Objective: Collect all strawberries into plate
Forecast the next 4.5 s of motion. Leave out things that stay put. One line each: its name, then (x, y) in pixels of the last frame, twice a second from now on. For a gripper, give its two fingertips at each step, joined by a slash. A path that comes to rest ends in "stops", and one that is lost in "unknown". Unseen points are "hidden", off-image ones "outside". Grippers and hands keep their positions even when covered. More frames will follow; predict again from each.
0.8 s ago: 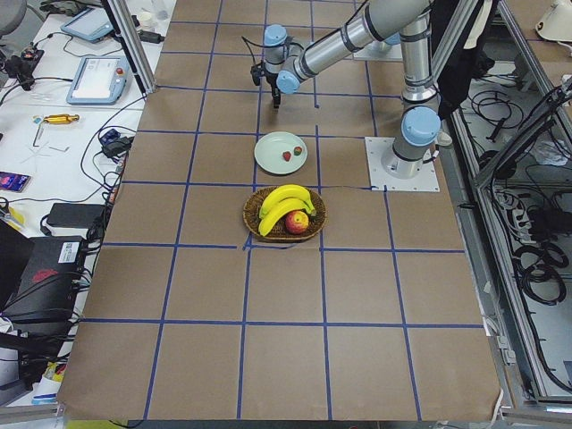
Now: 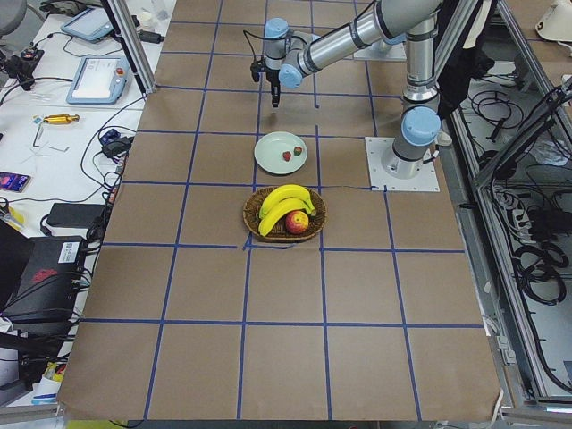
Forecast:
red strawberry: (275, 105) (282, 126) (286, 141) (286, 144) stops
robot's left gripper: (276, 108)/(275, 103) (281, 127)/(280, 123) (288, 146)/(288, 141) (283, 146)/(282, 134) (264, 111)/(264, 96) (254, 62)/(256, 46) (255, 46)/(257, 29) (266, 52)/(267, 34) (267, 55)/(268, 38) (266, 57)/(267, 41)

